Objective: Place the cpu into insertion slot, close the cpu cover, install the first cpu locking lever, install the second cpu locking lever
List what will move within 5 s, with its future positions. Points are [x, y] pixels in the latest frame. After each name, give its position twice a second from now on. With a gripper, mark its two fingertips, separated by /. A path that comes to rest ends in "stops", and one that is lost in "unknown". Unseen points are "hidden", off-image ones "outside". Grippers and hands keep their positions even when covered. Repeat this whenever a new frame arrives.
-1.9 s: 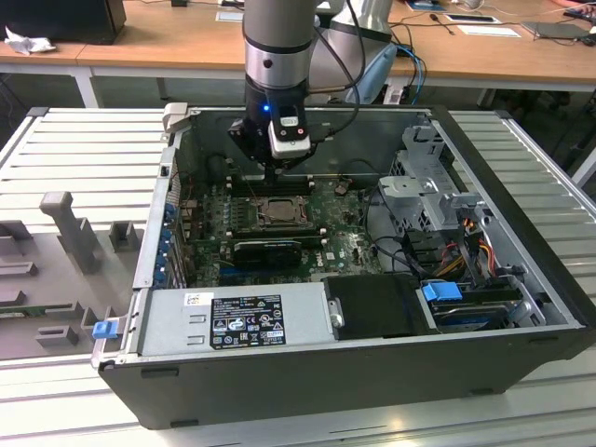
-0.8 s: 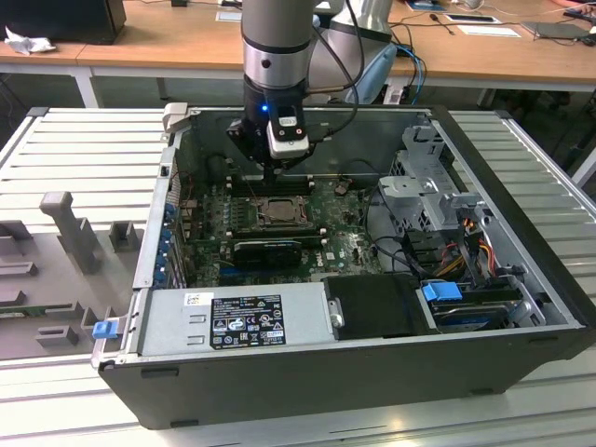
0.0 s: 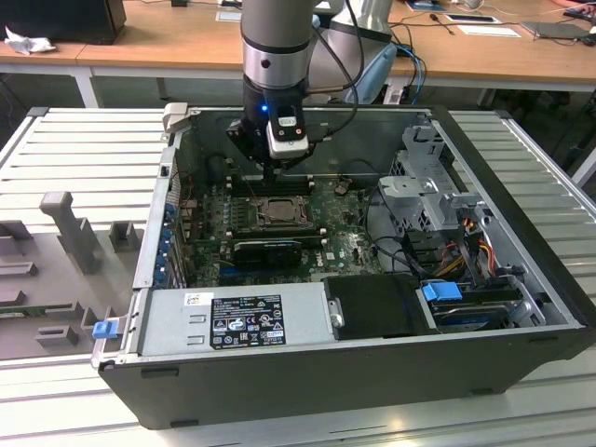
gripper: [270, 184]/[269, 184] [269, 184]/[269, 184] [269, 184]/[268, 184] [268, 184]/[268, 184] [268, 184]/[267, 184] [258, 184]/[258, 184] [256, 185]/[256, 185] [256, 185]/[255, 185] [252, 186]/[252, 186] [243, 186]/[242, 186] [234, 186]/[234, 186]

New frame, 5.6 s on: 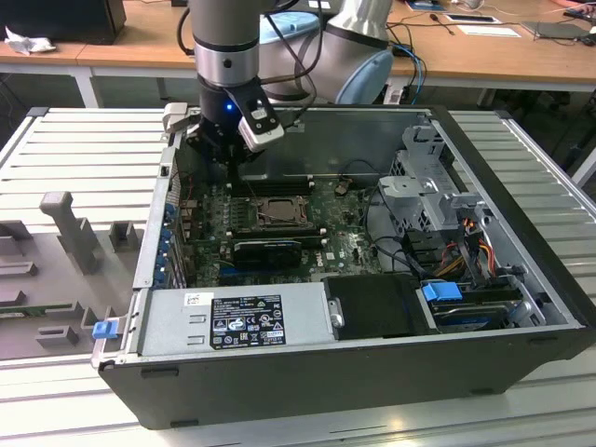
first metal cpu locking lever: [248, 183] [251, 183] [259, 183] [271, 187] [276, 189] [276, 189] [276, 189] [276, 190] stops
gripper: [234, 181]/[233, 181] [236, 178]/[235, 178] [256, 177]/[255, 177] [273, 178]/[273, 178] [276, 179]/[276, 179] [277, 183]/[276, 183] [278, 183]/[278, 183] [281, 183]/[280, 183] [284, 186]/[283, 186] stops

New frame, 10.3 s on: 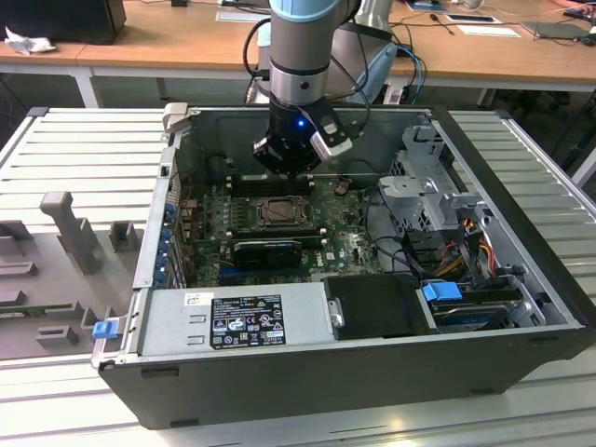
gripper: [291, 189]/[290, 189] [291, 190]/[290, 190] [291, 191]/[291, 191] [291, 192]/[291, 192] [291, 193]/[291, 193] [291, 193]/[291, 193] [292, 185]/[292, 185] [292, 185]/[292, 186] [293, 192]/[293, 192] [294, 201]/[293, 201] [294, 214]/[294, 214]

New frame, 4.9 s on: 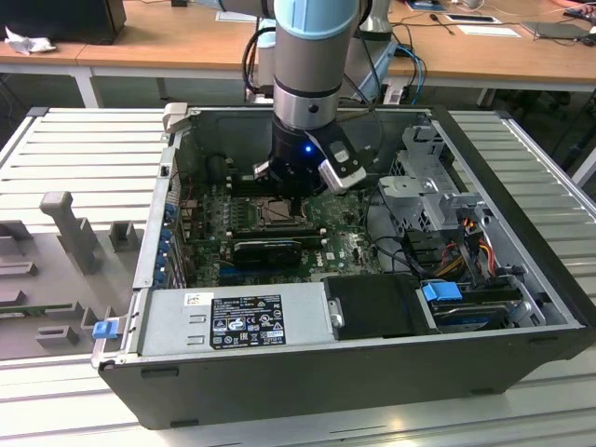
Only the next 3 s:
gripper: [294, 212]/[294, 212] [287, 218]/[287, 218] [274, 221]/[273, 221] [270, 226]/[270, 226] [265, 230]/[265, 230] [258, 226]/[258, 226] [258, 228]/[258, 228]

